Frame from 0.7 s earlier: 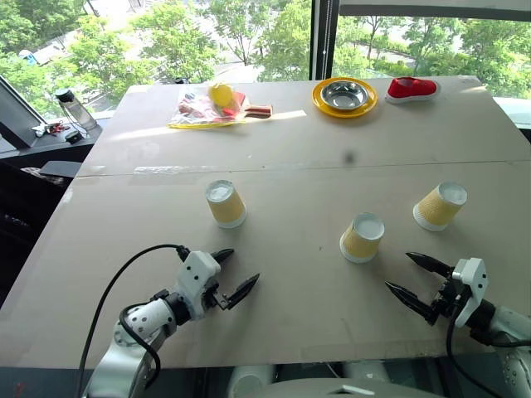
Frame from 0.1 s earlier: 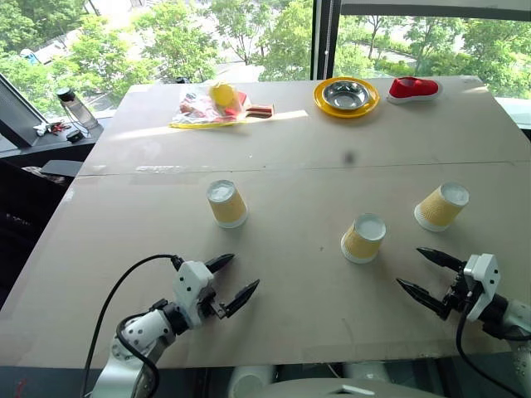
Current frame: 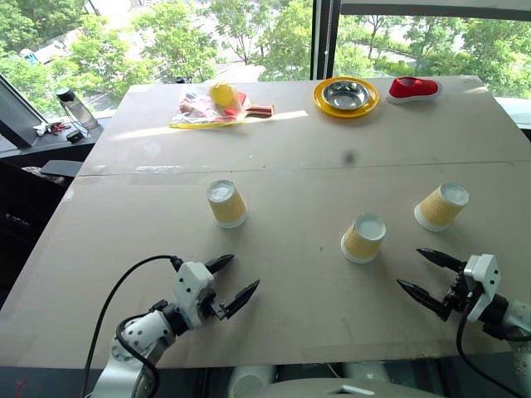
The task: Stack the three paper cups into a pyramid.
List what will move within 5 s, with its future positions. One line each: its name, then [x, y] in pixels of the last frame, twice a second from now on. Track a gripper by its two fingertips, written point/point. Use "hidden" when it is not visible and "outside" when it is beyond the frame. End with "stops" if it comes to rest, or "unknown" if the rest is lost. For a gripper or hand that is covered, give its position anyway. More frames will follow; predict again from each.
yellow paper cup: [363, 238] [363, 238] [362, 238] [343, 216] [312, 178] [309, 173] stops
yellow paper cup: [441, 206] [441, 206] [440, 205] [439, 204] [439, 204] hidden hidden [439, 203] [416, 192] [374, 181] [341, 173]
left gripper: [235, 255]/[260, 279] [263, 244]/[279, 282] [282, 233]/[293, 280] [276, 214]/[293, 252] [260, 191]/[288, 214] [282, 180]/[310, 208] [313, 179]/[336, 214] [331, 183]/[350, 222] [315, 183]/[338, 217] [292, 185]/[318, 213] [270, 189]/[300, 212]
right gripper: [396, 279]/[417, 249] [367, 258]/[389, 226] [350, 243]/[371, 214] [331, 214]/[352, 194] [298, 175]/[322, 156] [335, 175]/[369, 152] [389, 179]/[431, 165] [427, 183]/[469, 181] [407, 175]/[434, 170] [357, 170]/[387, 160] [319, 167]/[350, 151]

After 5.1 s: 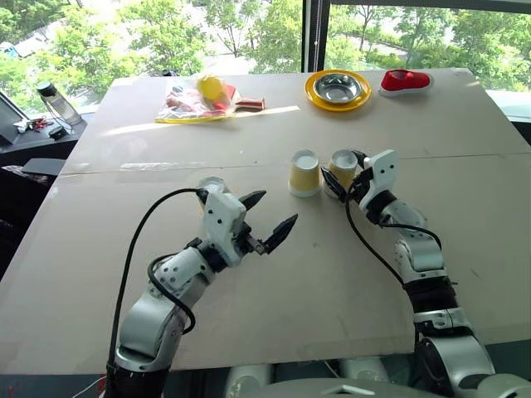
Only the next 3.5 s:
yellow paper cup: [217, 201] [226, 198] [226, 198] [229, 168] [300, 128] [337, 131] [336, 140] [330, 142]
left gripper: [266, 191]/[298, 214] [187, 196]/[231, 202] [202, 186]/[241, 194] [209, 156]/[244, 160] [287, 109]/[316, 124] [327, 110]/[354, 128] [327, 120]/[352, 137] [324, 117]/[349, 141]
right gripper: [320, 167]/[350, 150] [353, 240]/[369, 203] [344, 250]/[359, 207] [346, 244]/[364, 203] [364, 209]/[393, 175] [370, 199]/[404, 169] stops

